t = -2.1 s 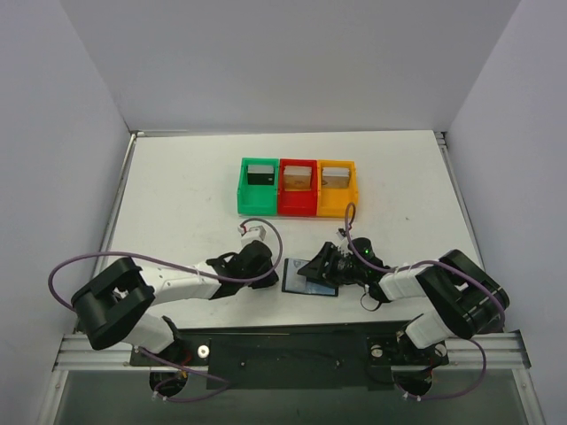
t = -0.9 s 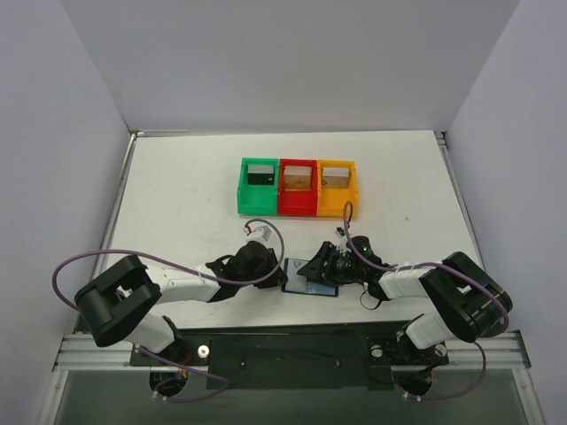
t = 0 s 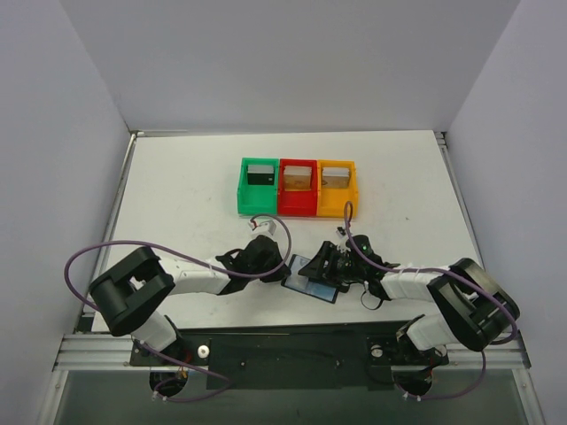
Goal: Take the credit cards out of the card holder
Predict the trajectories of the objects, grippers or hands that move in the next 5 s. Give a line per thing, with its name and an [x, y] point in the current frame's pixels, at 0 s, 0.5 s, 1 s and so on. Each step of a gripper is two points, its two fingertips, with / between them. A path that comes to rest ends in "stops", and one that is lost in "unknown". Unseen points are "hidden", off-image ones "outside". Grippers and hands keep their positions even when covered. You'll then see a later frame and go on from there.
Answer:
robot's left gripper: [289, 271]/[289, 271] [289, 271]/[289, 271] [291, 270]/[291, 270] [292, 270]/[292, 269] [293, 269]/[293, 269] [288, 277]/[294, 276] [274, 284]/[283, 283] [251, 271]/[272, 266] [279, 271]/[282, 270] [286, 275]/[287, 275] [288, 273]/[288, 273]
robot's right gripper: [301, 273]/[309, 278] [301, 273]/[308, 278] [301, 272]/[308, 277] [306, 273]/[309, 275] [306, 268]/[311, 272] [308, 268]/[313, 272] [310, 271]/[316, 274] [301, 266]/[316, 264] [305, 271]/[310, 273] [299, 274]/[302, 275] [297, 274]/[301, 276]

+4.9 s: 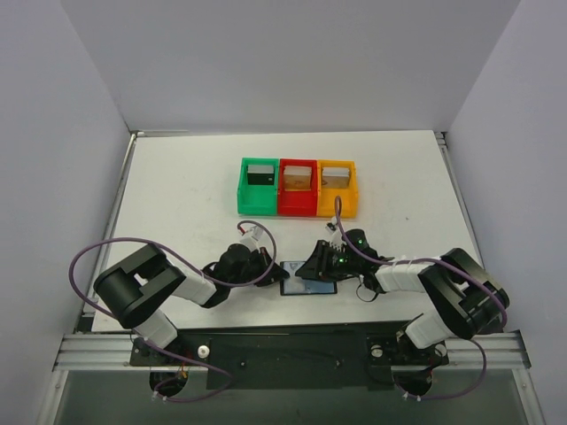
robot's left gripper: [288, 274]/[288, 274] [287, 272]/[287, 272] [286, 271]/[286, 271] [286, 271]/[286, 271] [286, 271]/[286, 271] [286, 270]/[287, 270] [285, 271]/[287, 270] [277, 274]/[282, 272] [269, 276]/[276, 274] stops

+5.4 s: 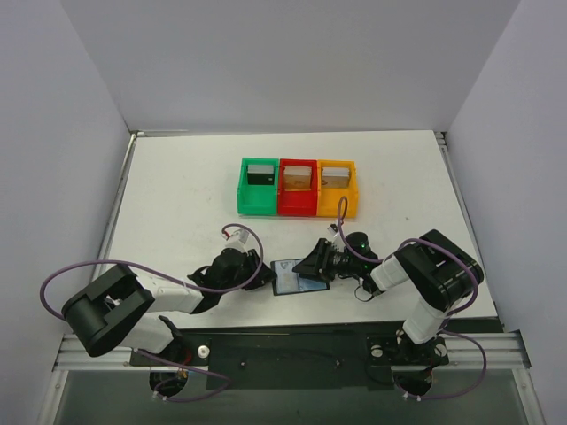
robot's left gripper: [270, 276]/[277, 274] [271, 274]/[277, 272] [272, 273]/[278, 271] [276, 275]/[282, 274] [280, 273]/[283, 272] stops
robot's right gripper: [294, 270]/[298, 274] [294, 270]/[298, 274] [294, 270]/[298, 274] [294, 270]/[298, 274] [293, 270]/[298, 274] [296, 273]/[299, 274] [297, 273]/[299, 275] [300, 275]/[302, 276] [303, 277]/[303, 278] [305, 279]/[305, 279] [308, 280]/[309, 280]

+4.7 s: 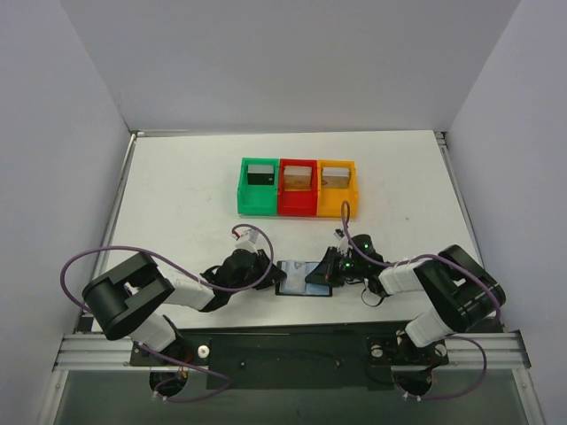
silver credit card: [294, 277] [294, 277] [294, 277] [294, 277] [296, 278] [297, 278] [298, 277] [302, 277] [313, 277] [318, 275] [312, 272]
robot's left gripper: [283, 275]/[286, 274] [282, 275]/[285, 274] [283, 275]/[285, 274] [283, 275]/[285, 274] [284, 274]/[284, 274] [284, 274]/[284, 274] [284, 273]/[285, 273] [284, 273]/[285, 273] [283, 274]/[284, 274] [274, 275]/[281, 273] [267, 250]/[278, 252]
robot's right gripper: [306, 279]/[306, 279] [306, 278]/[309, 279] [305, 277]/[308, 279] [305, 276]/[305, 277] [305, 277]/[305, 277] [309, 277]/[309, 277] [305, 276]/[307, 277] [306, 276]/[306, 276] [315, 277]/[315, 277] [327, 272]/[327, 272] [317, 257]/[317, 257]

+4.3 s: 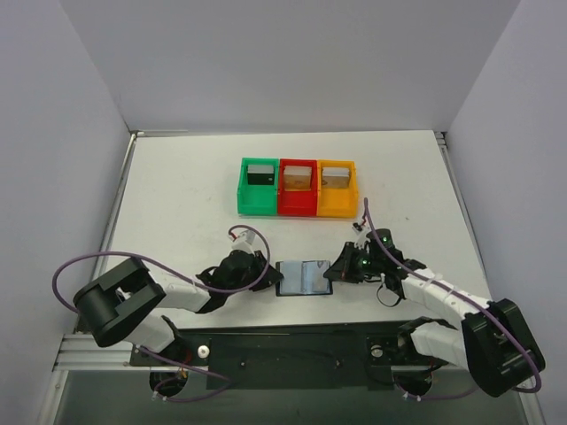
silver credit card: [320, 276] [314, 273] [308, 270] [307, 293] [310, 303] [309, 304] [308, 303] [308, 303] [309, 298] [309, 293] [310, 289]
robot's left gripper: [278, 276]/[283, 275] [269, 258]/[278, 257] [268, 248]/[275, 256] [282, 262]/[280, 271] [294, 285]/[291, 295] [292, 278]/[291, 289] [296, 287]/[295, 294] [295, 294]/[295, 294] [296, 289]/[296, 289] [295, 286]/[295, 286] [295, 284]/[295, 284]
robot's right gripper: [324, 275]/[324, 275] [327, 256]/[327, 256] [311, 265]/[311, 265] [313, 293]/[313, 293] [310, 299]/[310, 299] [310, 297]/[310, 297] [309, 298]/[309, 298] [309, 297]/[309, 297] [306, 290]/[308, 287] [310, 282]/[311, 280] [310, 283]/[310, 282]

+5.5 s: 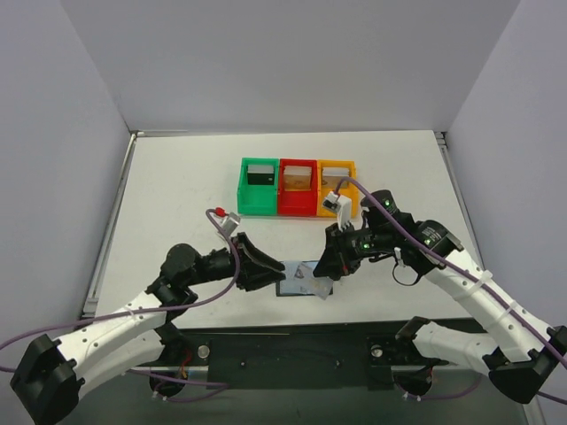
silver credit card: [314, 282] [315, 240] [326, 219] [333, 193] [343, 179] [334, 181] [319, 219] [305, 257] [297, 272] [295, 276] [295, 279]
robot's left gripper: [284, 266]/[285, 274] [258, 250]/[262, 256] [257, 253]/[261, 256] [258, 257]/[261, 259] [253, 257]/[257, 260] [250, 252]/[257, 256] [250, 231]/[261, 244] [263, 241]/[268, 260] [275, 250]/[274, 266] [282, 269]/[281, 273] [282, 274]/[282, 274]
robot's right gripper: [314, 273]/[314, 273] [315, 230]/[315, 230] [324, 217]/[324, 217] [332, 189]/[332, 189] [342, 177]/[342, 177] [329, 171]/[329, 171] [310, 203]/[310, 203] [305, 257]/[305, 257] [298, 267]/[298, 267] [295, 268]/[295, 268] [293, 264]/[293, 263]

